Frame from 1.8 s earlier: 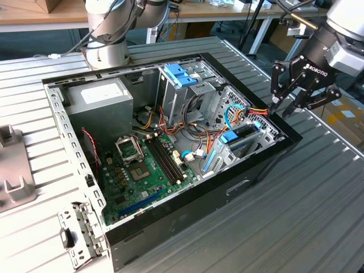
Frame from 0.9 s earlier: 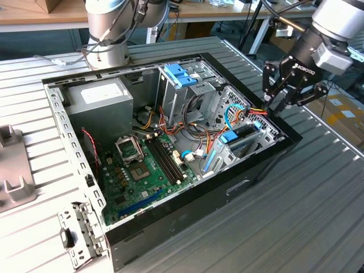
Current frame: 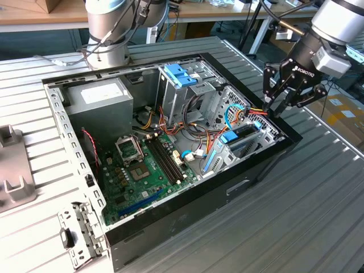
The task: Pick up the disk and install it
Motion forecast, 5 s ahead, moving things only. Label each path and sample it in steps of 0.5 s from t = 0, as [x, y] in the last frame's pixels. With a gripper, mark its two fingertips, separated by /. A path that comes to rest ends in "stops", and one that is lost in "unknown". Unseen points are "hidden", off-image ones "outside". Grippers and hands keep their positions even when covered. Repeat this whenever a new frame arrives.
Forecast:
gripper: [266, 108]/[277, 112] [266, 109]/[276, 113] [265, 109]/[276, 113] [267, 110]/[274, 113] [269, 111]/[272, 112] [269, 111]/[272, 112] [269, 110]/[272, 112] [270, 108]/[273, 109] [268, 108]/[271, 110] [265, 110]/[268, 111] [263, 110]/[266, 112]

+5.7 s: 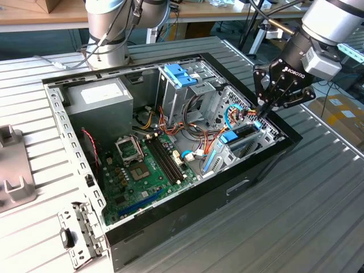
multicolored power cable with black connectors: [246, 113] [245, 114] [243, 114] [241, 115] [239, 116] [236, 117] [234, 117] [232, 118] [229, 119] [227, 120] [225, 121]
blue SATA cable: [229, 114] [229, 114] [228, 115] [228, 115] [227, 116] [226, 117] [225, 117] [224, 118] [224, 119] stops
gripper: [260, 112]/[263, 113] [258, 112]/[262, 113] [257, 113]/[260, 114] [255, 114]/[258, 115] [252, 115]/[256, 116] [251, 115]/[254, 116] [249, 116]/[252, 117] [246, 117]/[250, 118] [244, 118]/[247, 119] [241, 119]/[244, 120] [238, 120]/[242, 121]

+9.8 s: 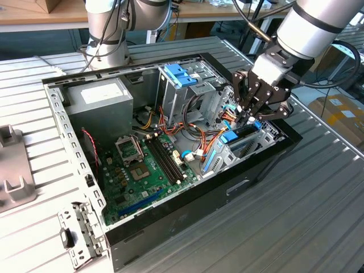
multicolored power cable with black connectors: [227, 118] [228, 117] [229, 117] [231, 116] [233, 116] [235, 116] [236, 116] stops
gripper: [241, 120]/[244, 122] [242, 120]/[244, 122] [242, 119]/[244, 122] [242, 119]/[245, 122] [244, 119]/[246, 121] [246, 119]/[249, 121] [248, 120]/[251, 122] [249, 120]/[251, 123] [248, 121]/[251, 124] [248, 122]/[250, 125] [247, 117]/[255, 127]

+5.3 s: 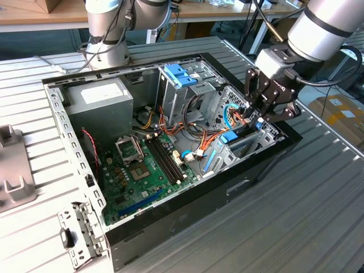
gripper: [247, 115]/[255, 124] [251, 120]/[251, 121] [250, 122]/[250, 122] [250, 123]/[250, 123] [253, 119]/[254, 119] [259, 116]/[259, 116] [263, 113]/[263, 114] stops

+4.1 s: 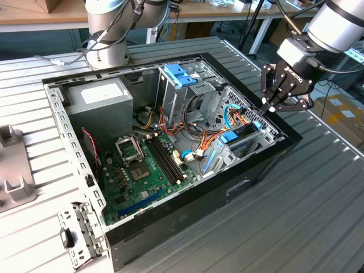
gripper: [264, 112]/[264, 113] [264, 112]/[264, 113] [261, 109]/[267, 116] [260, 107]/[269, 118] [256, 107]/[265, 117] [247, 104]/[256, 115] [242, 105]/[251, 116] stops

